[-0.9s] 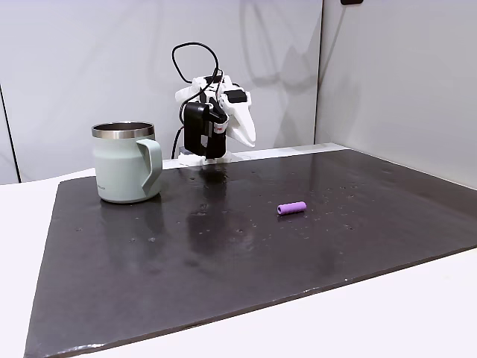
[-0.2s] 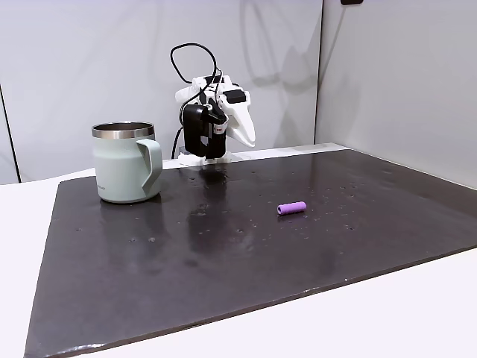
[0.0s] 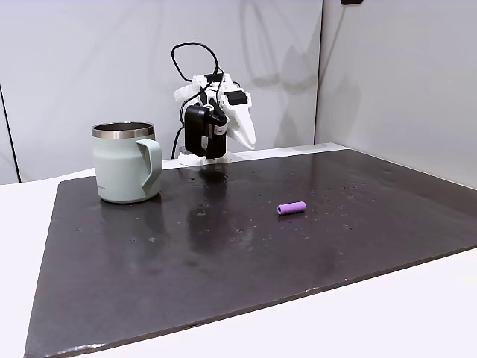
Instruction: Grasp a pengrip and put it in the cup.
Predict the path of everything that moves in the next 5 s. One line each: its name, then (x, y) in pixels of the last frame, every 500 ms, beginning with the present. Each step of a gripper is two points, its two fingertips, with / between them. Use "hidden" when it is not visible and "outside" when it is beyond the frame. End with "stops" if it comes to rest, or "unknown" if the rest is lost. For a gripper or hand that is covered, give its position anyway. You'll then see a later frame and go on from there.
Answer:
purple pen grip: (291, 208) (291, 208) (291, 208) (291, 208) (291, 208) (288, 205) (287, 163) (259, 95) (212, 74) (166, 83) (120, 92)
white robot gripper: (253, 144)/(253, 149) (257, 108)/(256, 114) (275, 110)/(266, 123) (286, 160)/(277, 159) (300, 198)/(288, 190) (293, 205)/(286, 198) (292, 165)/(285, 159) (263, 97)/(255, 91) (215, 73)/(207, 68) (169, 80)/(162, 74) (123, 87)/(116, 80)

